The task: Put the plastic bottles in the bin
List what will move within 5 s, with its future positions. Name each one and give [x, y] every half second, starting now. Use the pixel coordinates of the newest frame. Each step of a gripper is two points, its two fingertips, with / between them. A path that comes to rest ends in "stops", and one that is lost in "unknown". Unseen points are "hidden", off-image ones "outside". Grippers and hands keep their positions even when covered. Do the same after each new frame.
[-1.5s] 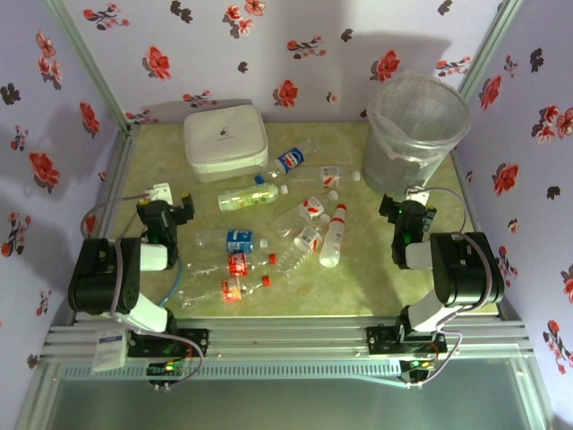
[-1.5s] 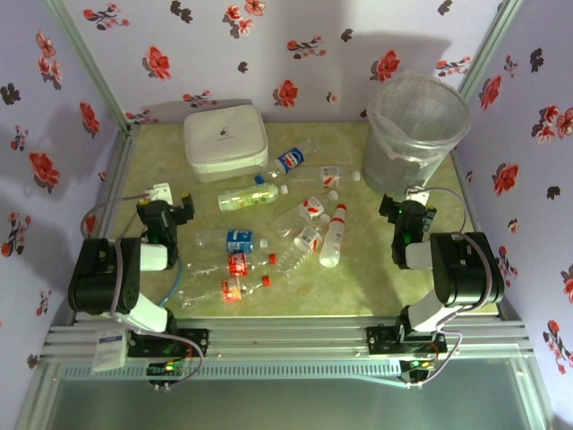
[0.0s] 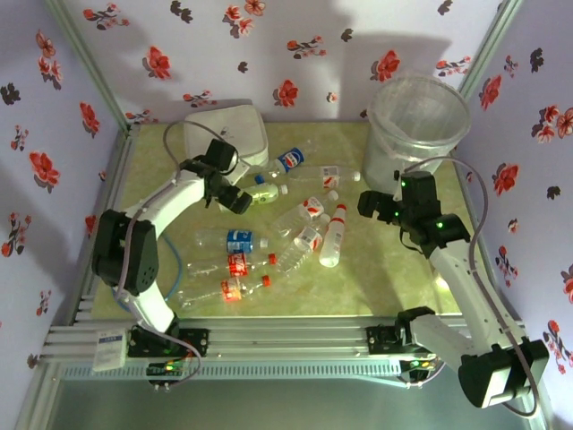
yellow-green label bottle: [251, 196] [252, 197] [251, 185] [260, 176] [276, 174] [291, 172] [314, 156] [401, 94] [437, 80] [421, 112] [419, 135]
bin with clear plastic liner: [414, 134] [414, 134] [414, 134] [414, 134] [414, 134] [414, 134] [414, 134] [414, 134] [414, 135] [414, 142] [414, 161]
robot's left gripper: [218, 187]/[243, 203] [229, 192]/[246, 209] [232, 195]/[242, 207] [249, 178]/[264, 184] [283, 191]/[295, 193] [293, 190]/[303, 192] [291, 186]/[307, 190] [268, 190]/[288, 196] [257, 206]/[277, 210] [253, 209]/[274, 211] [245, 204]/[268, 205]
robot's right gripper: [366, 200]/[398, 207] [367, 203]/[400, 210] [368, 202]/[399, 210] [308, 177]/[331, 182] [292, 175]/[314, 178] [292, 167]/[307, 173] [296, 163]/[307, 166] [388, 89]/[405, 92] [425, 79]/[439, 81] [411, 119]/[423, 119] [414, 141]/[427, 141]

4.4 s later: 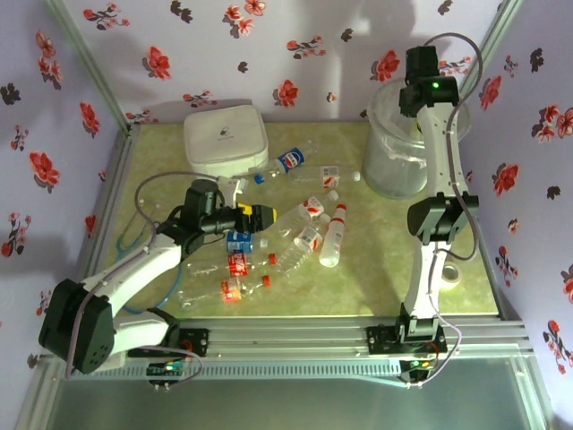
yellow-green label bottle: [422, 104] [419, 133] [417, 137] [404, 163] [402, 167] stops
bin with clear plastic liner: [415, 136] [414, 159] [413, 160] [413, 153] stops
robot's left gripper: [254, 210]/[275, 212] [248, 205]/[269, 206] [215, 212]/[244, 211] [190, 254]/[219, 250] [187, 270]/[216, 258] [193, 246]/[223, 233] [260, 165]/[280, 173] [266, 160]/[283, 171] [268, 164]/[281, 173] [267, 170]/[279, 178] [260, 167]/[271, 174]
robot's right gripper: [415, 107]/[428, 107] [409, 146]/[422, 146] [410, 141]/[421, 142] [392, 168]/[413, 168] [404, 147]/[436, 149] [402, 137]/[433, 146] [388, 162]/[414, 173] [390, 176]/[416, 186] [390, 182]/[418, 192] [390, 182]/[418, 191] [378, 164]/[403, 172]

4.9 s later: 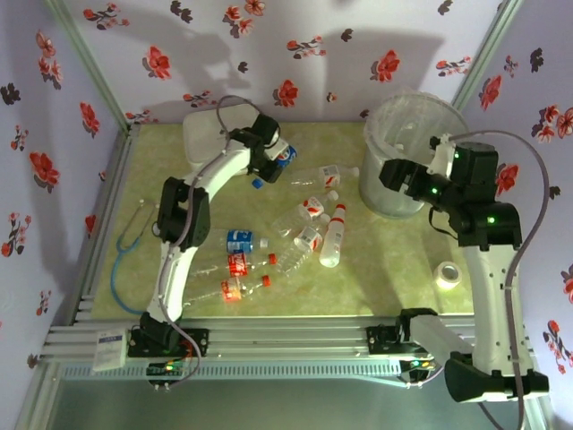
Pepsi bottle with blue cap: [282, 159] [270, 163] [290, 174] [336, 144] [386, 111] [405, 114] [403, 139] [401, 164] stops
robot's left gripper: [262, 169]/[273, 176] [256, 184]/[269, 186] [278, 199]/[290, 200] [288, 198]/[300, 199] [267, 200]/[295, 205] [251, 208]/[281, 213] [239, 214]/[270, 219] [234, 219]/[265, 224] [235, 219]/[266, 225] [254, 200]/[283, 214] [288, 175]/[302, 190]
robot's right gripper: [384, 168]/[410, 177] [318, 158]/[340, 162] [289, 177]/[312, 179] [294, 171]/[306, 173] [343, 129]/[356, 130] [417, 103]/[431, 105] [400, 144]/[411, 145] [390, 166]/[408, 169] [392, 158]/[421, 162] [417, 138]/[453, 145] [381, 178]/[405, 185]

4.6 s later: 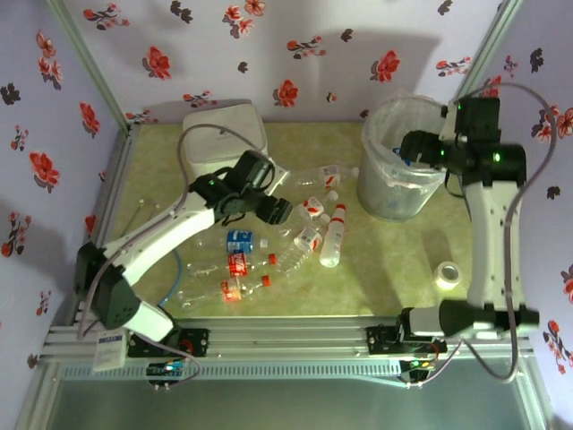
clear water bottle with red-white label: [324, 176] [324, 176] [324, 176] [323, 174] [312, 159] [295, 153] [294, 176] [305, 168] [384, 121] [428, 105] [423, 126]
robot's left gripper: [265, 196]/[286, 209] [294, 173]/[307, 187] [293, 172]/[309, 191] [292, 182]/[304, 194] [285, 160]/[297, 170] [275, 199]/[289, 202] [283, 205]/[296, 208] [283, 205]/[299, 210] [275, 202]/[300, 212] [268, 207]/[295, 217] [269, 211]/[295, 221]
robot's right gripper: [408, 147]/[442, 155] [373, 184]/[394, 191] [369, 197]/[389, 204] [371, 203]/[393, 212] [365, 192]/[386, 201] [300, 180]/[320, 183] [289, 176]/[309, 184] [293, 176]/[303, 181] [364, 117]/[381, 118] [432, 109]/[447, 111] [418, 135]/[431, 136]

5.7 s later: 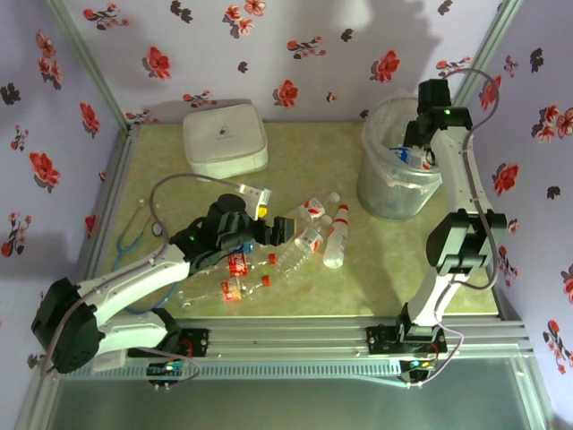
clear water bottle with red-white label: [305, 215] [305, 215] [305, 215] [305, 215] [307, 203] [309, 192] [307, 183] [310, 191] [316, 194] [350, 153] [401, 114]
robot's left gripper: [268, 211]/[294, 221] [273, 212]/[299, 222] [281, 212]/[301, 225] [278, 212]/[294, 224] [279, 219]/[297, 234] [284, 210]/[296, 220] [285, 201]/[299, 207] [292, 214]/[303, 219] [295, 217]/[308, 224] [291, 215]/[312, 229] [290, 236]/[311, 253]
robot's right gripper: [417, 141]/[446, 146] [413, 125]/[448, 135] [369, 189]/[400, 199] [370, 202]/[400, 211] [369, 204]/[399, 213] [364, 205]/[392, 216] [324, 195]/[343, 204] [306, 199]/[326, 209] [308, 190]/[318, 195] [333, 155]/[346, 157] [412, 90]/[431, 93]

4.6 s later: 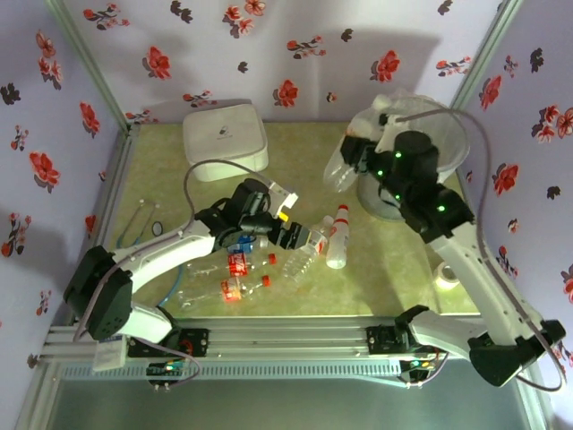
clear water bottle with red-white label: [356, 144] [401, 116] [400, 124] [397, 141] [395, 147] [394, 149] [392, 149] [388, 148] stops
robot's left gripper: [289, 220]/[309, 234] [290, 239]/[311, 256] [288, 244]/[309, 262] [288, 244]/[309, 263] [289, 244]/[310, 262] [289, 244]/[310, 262] [288, 244]/[310, 263] [287, 244]/[309, 263] [285, 246]/[306, 265] [285, 259]/[304, 279] [289, 262]/[302, 275]
robot's right gripper: [348, 137]/[363, 138] [418, 83]/[437, 87] [396, 114]/[411, 117] [386, 148]/[399, 152] [388, 145]/[414, 152] [403, 151]/[420, 155] [387, 157]/[394, 160] [380, 158]/[386, 160] [384, 152]/[400, 158] [407, 133]/[431, 143] [395, 153]/[415, 163]

